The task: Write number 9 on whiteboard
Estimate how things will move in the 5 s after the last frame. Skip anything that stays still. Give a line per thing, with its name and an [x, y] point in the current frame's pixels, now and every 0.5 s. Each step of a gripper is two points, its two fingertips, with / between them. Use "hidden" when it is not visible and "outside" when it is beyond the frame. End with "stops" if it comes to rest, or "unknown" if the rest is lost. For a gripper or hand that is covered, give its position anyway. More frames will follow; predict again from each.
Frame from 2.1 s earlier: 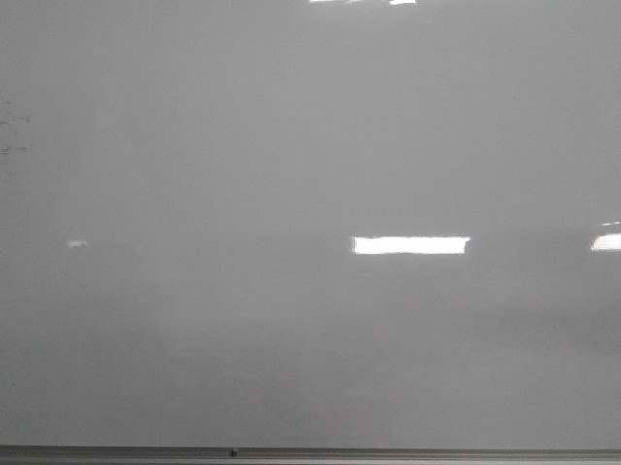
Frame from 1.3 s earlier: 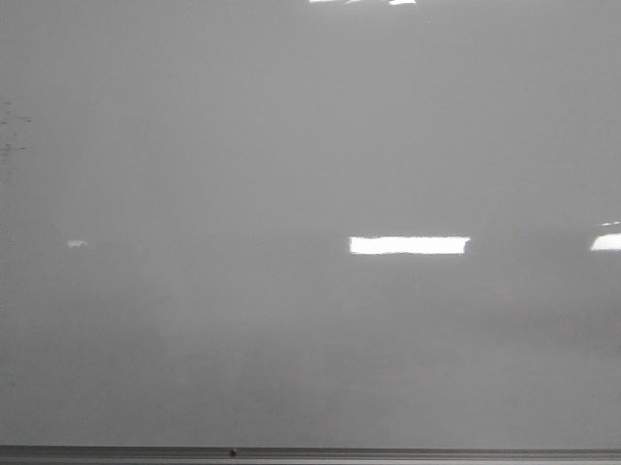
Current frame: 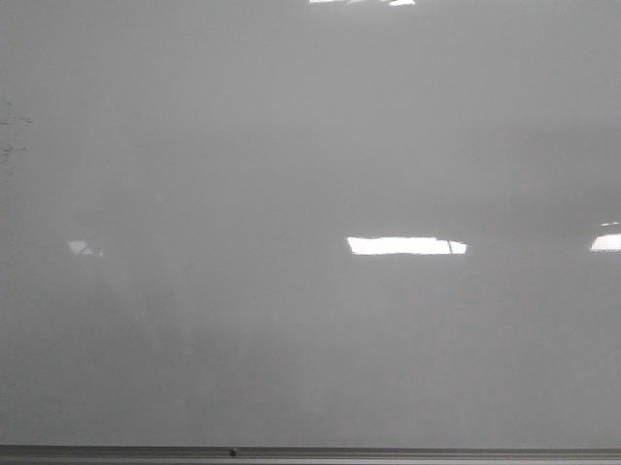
marker with taped red magnet: hidden hidden hidden hidden hidden hidden hidden hidden [185, 28] [196, 31] [207, 35]
left gripper: outside outside outside outside outside outside outside outside [152, 124]/[172, 81] [167, 126]/[187, 83] [181, 129]/[201, 86]

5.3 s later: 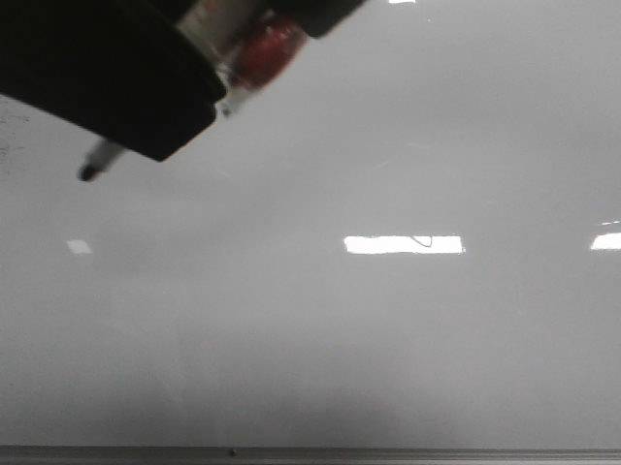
marker with taped red magnet: [213, 37] [413, 91] [392, 47] [329, 31] [321, 47] [314, 63] [310, 55] [335, 190] [259, 142] [99, 119] [56, 140]
left gripper: [190, 131]/[211, 87] outside outside outside outside outside outside outside outside [4, 246]/[3, 136] [17, 219]/[3, 145]
right gripper: [309, 19]/[175, 8] [446, 88]/[422, 61] [417, 45]/[399, 17] [346, 25]/[334, 8] [339, 40]/[327, 22] [333, 55]/[321, 36] [330, 48]/[317, 27] [355, 184]/[340, 164] [295, 134]/[267, 107] [167, 106]/[109, 64] [133, 127]/[58, 82]

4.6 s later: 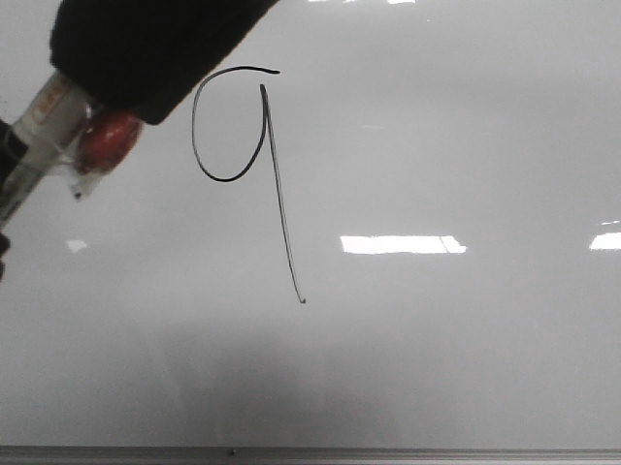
marker with taped red magnet: [60, 121] [55, 145] [60, 147] [68, 136] hidden hidden hidden [0, 155] hidden hidden [2, 161]
left gripper: [4, 246]/[3, 136] [21, 211]/[4, 148] [28, 195]/[4, 151] [29, 192]/[5, 149] outside outside outside [19, 155]/[3, 182] [21, 158]/[8, 190] outside outside
right gripper: [136, 107]/[70, 60] [132, 133]/[54, 88] [103, 117]/[87, 79] [68, 82]/[136, 53] outside outside outside outside outside outside outside

